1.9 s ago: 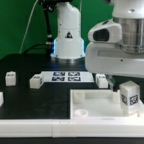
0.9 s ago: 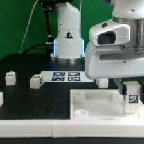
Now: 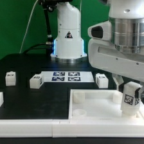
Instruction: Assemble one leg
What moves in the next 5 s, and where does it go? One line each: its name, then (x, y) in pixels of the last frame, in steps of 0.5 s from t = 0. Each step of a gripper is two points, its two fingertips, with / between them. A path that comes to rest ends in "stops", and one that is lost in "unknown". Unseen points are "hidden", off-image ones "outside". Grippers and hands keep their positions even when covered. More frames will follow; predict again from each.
gripper: (125, 92)/(137, 96) (125, 91)/(138, 98) (121, 91)/outside (124, 92)/outside (120, 98)/outside (121, 98)/(141, 93) (125, 96)/(138, 95) (125, 96)/(139, 97) (127, 95)/(138, 99) (125, 93)/(142, 102) (125, 94)/outside

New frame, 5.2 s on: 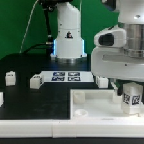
gripper: (123, 96)/outside (122, 99)/outside (126, 100)/outside (128, 100)/(141, 98) (125, 100)/(139, 101) (125, 99)/(137, 103) (127, 98)/(136, 104) (125, 96)/(141, 106) (122, 97)/outside (121, 99)/outside (124, 100)/outside

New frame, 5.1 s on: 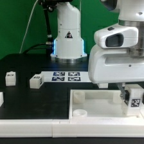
white table leg with tags: (133, 101) (131, 102) (129, 102) (129, 102) (130, 102) stops
gripper: (127, 99)/outside (128, 100)/(142, 99) (122, 100)/(135, 102) (123, 97)/(132, 102) (126, 96)/(131, 102) (123, 93)/(141, 105) (120, 96)/outside (117, 99)/outside (118, 101)/outside (124, 99)/(138, 99) (123, 98)/(135, 101)

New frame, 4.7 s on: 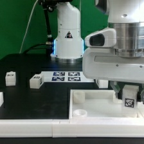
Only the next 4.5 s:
white table leg with tags: (130, 102) (131, 102) (131, 102) (131, 102) (131, 102) (131, 102) (130, 102) (127, 101) (122, 101) (122, 100)
white square tabletop: (106, 106) (106, 105) (106, 106) (106, 106) (106, 106) (106, 106) (105, 105) (102, 105) (98, 103) (98, 103)
gripper: (124, 99)/(137, 100) (125, 97)/(135, 102) (126, 96)/(132, 102) (124, 93)/(142, 105) (121, 95)/outside (117, 97)/outside (123, 98)/(141, 97) (123, 97)/(137, 98) (115, 96)/(127, 99) (110, 94)/(128, 101)

